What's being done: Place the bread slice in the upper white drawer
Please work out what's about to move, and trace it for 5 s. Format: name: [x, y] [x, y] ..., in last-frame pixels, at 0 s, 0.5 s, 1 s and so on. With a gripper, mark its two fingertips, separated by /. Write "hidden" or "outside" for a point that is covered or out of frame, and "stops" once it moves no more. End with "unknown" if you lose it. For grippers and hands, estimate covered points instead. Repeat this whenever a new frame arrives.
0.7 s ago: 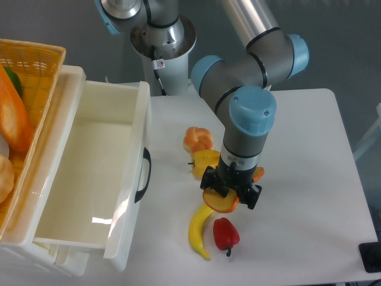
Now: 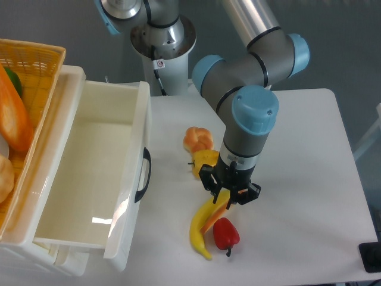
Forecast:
bread slice: [223, 212] [227, 220] [231, 228] [231, 228] [231, 228] [231, 228] [230, 228] [222, 230] [222, 230] [228, 220] [233, 202]
red bell pepper: [226, 234] [229, 242] [233, 249] [233, 249] [233, 249] [233, 249] [233, 250] [236, 255] stops
gripper: [230, 206]/[216, 200] [228, 202]/[218, 197] [277, 209]/[241, 196] [290, 230]/[255, 215] [277, 240]/[246, 222] [267, 240]/[238, 222] [260, 239]/[232, 220] [249, 234]/[237, 226] [242, 226]/[240, 225] [242, 214]/[240, 212] [247, 194]/[245, 193]

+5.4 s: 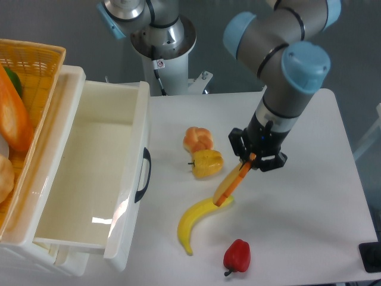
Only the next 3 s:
bread slice: [233, 181] [216, 161] [188, 146] [143, 130] [118, 125] [89, 172] [68, 210]
gripper: [246, 171]/[244, 169] [233, 149]/[231, 148] [206, 129]/[204, 128] [151, 111]/[148, 110] [132, 107]/[130, 106] [143, 121]/[108, 101] [145, 126]/[104, 101]

